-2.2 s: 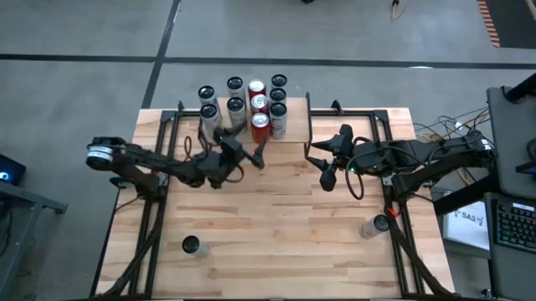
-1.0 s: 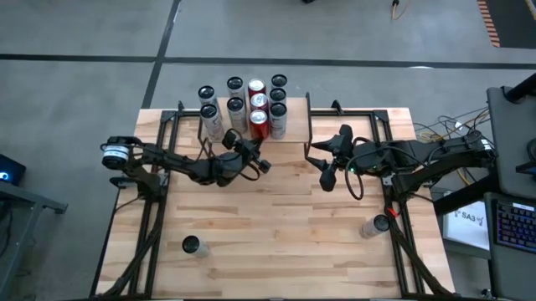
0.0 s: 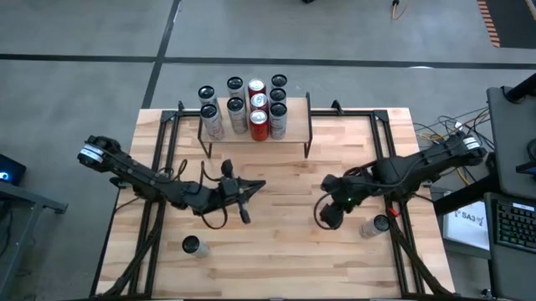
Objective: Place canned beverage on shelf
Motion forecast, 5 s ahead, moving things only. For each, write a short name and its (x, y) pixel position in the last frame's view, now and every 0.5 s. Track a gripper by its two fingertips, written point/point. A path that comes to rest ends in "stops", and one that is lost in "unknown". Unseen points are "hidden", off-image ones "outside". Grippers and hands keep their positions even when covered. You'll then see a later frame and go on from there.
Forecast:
silver can with black lid: (374, 227) (374, 227) hidden hidden hidden hidden (296, 198) (285, 199) (277, 197) (275, 196) (272, 194)
robot's left gripper: (265, 182)/(265, 182) (264, 179)/(264, 179) (259, 173)/(259, 173) (241, 165)/(241, 165) (231, 157)/(231, 157) (228, 151)/(228, 152) (264, 180)/(270, 196) (279, 193)/(286, 208) (276, 185)/(286, 199) (277, 184)/(284, 194) (275, 180)/(286, 194)
robot's right gripper: (321, 220)/(327, 213) (364, 213)/(373, 206) (377, 228)/(391, 216) (372, 233)/(388, 218) (374, 230)/(385, 221) (343, 221)/(353, 212) (303, 203)/(308, 190) (292, 203)/(296, 188) (288, 200)/(293, 186) stops

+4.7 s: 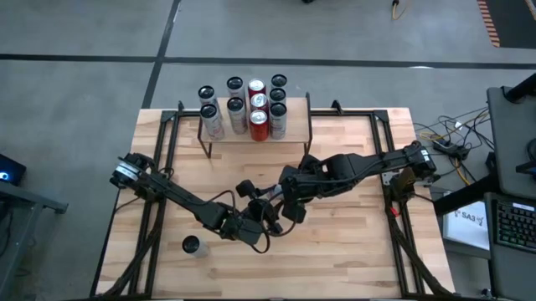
silver can with black lid: (275, 196) (270, 192) (266, 188) (248, 169) (223, 144) (211, 133) (210, 126) stops
silver can with black lid: (212, 122) (212, 122) (212, 122) (212, 122) (212, 122) (212, 120) (213, 114) (215, 110) stops
robot's left gripper: (277, 184)/(285, 194) (274, 174)/(289, 192) (275, 176)/(285, 188) (244, 158)/(253, 169) (224, 137)/(233, 146) (208, 127)/(219, 134) (207, 121)/(218, 126) (207, 117)/(218, 122) (207, 118)/(220, 122) (206, 117)/(221, 122) (203, 115)/(220, 120)
robot's right gripper: (284, 202)/(291, 184) (281, 199)/(287, 186) (277, 198)/(284, 181) (286, 167)/(296, 146) (300, 147)/(309, 128) stops

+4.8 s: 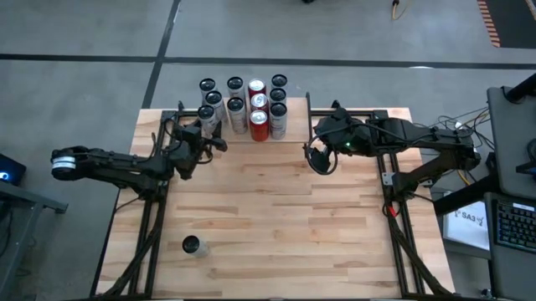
robot's left gripper: (204, 116)/(220, 121) (201, 109)/(219, 115) (198, 98)/(217, 107) (203, 83)/(210, 89) (213, 96)/(213, 96) (208, 95)/(208, 95) (218, 122)/(218, 122) (189, 229)/(189, 229) (179, 262)/(179, 262) (188, 252)/(188, 252) (190, 250)/(190, 250)
robot's right gripper: (303, 147)/(312, 130) (303, 147)/(313, 129) (308, 149)/(317, 131) (316, 150)/(324, 132) (316, 150)/(324, 132) (316, 150)/(324, 131) (315, 160)/(322, 142) (289, 208)/(290, 188) (248, 240)/(246, 220) (222, 252)/(221, 232) (203, 253)/(203, 233)

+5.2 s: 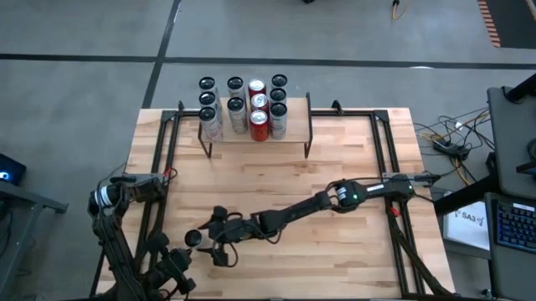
silver can with black lid: (198, 242) (201, 235) (219, 231) (263, 229) (304, 227) (302, 225) (298, 213) (294, 201) (294, 200) (289, 194) (265, 174)
robot's left gripper: (191, 250)/(191, 250) (192, 261)/(192, 261) (206, 267)/(206, 267) (208, 248)/(208, 248) (244, 236)/(244, 236) (270, 245)/(270, 245) (273, 221)/(274, 226) (276, 198)/(285, 220) (284, 195)/(293, 215) (288, 192)/(295, 206) (278, 182)/(286, 194)
robot's right gripper: (198, 247)/(199, 227) (196, 237)/(196, 224) (216, 236)/(213, 223) (270, 218)/(264, 199) (306, 231)/(302, 212) (307, 225)/(305, 208) (298, 216)/(298, 201) (293, 209)/(294, 194) (292, 208)/(294, 194) (291, 204)/(293, 190) (291, 204)/(294, 182)

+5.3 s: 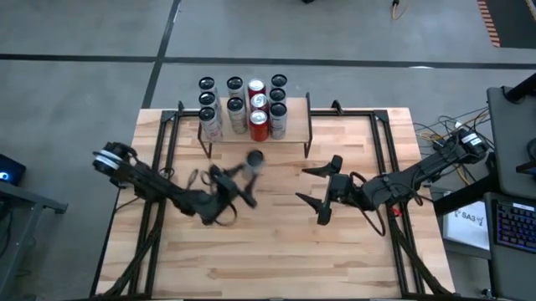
silver can with black lid: (253, 164) (241, 140) (240, 134) (240, 130) (240, 128) (240, 127) (240, 128) (239, 131) (235, 134) (236, 129) (237, 125)
robot's left gripper: (248, 163)/(258, 172) (235, 141)/(247, 147) (233, 133)/(245, 138) (233, 130)/(244, 134) (234, 130)/(245, 134) (235, 129)/(246, 134) (235, 129)/(249, 136) (222, 148)/(240, 158) (205, 135)/(221, 147) (196, 133)/(209, 145) (196, 134)/(209, 146)
robot's right gripper: (295, 193)/(301, 172) (290, 181)/(298, 161) (286, 171)/(295, 152) (264, 147)/(271, 126) (238, 130)/(244, 111) (232, 126)/(239, 108) (233, 126)/(238, 112) (234, 131)/(237, 116) (227, 132)/(231, 117) (229, 126)/(234, 112) (231, 121)/(236, 107)

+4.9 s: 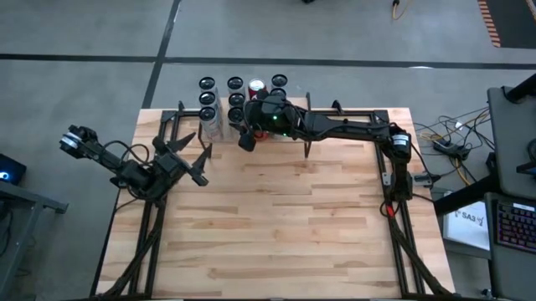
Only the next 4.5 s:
robot's left gripper: (196, 134)/(209, 146) (196, 134)/(209, 146) (196, 134)/(209, 146) (196, 134)/(209, 146) (196, 134)/(210, 146) (196, 134)/(210, 146) (196, 134)/(210, 146) (196, 134)/(210, 146) (196, 162)/(205, 174) (198, 195)/(199, 198)
robot's right gripper: (231, 121)/(237, 107) (229, 122)/(234, 109) (230, 121)/(237, 106) (230, 120)/(239, 103) (231, 107)/(239, 91) (247, 88)/(248, 88) (245, 93)/(245, 93) (243, 93)/(243, 93) (263, 127)/(263, 127) (312, 160)/(312, 160)

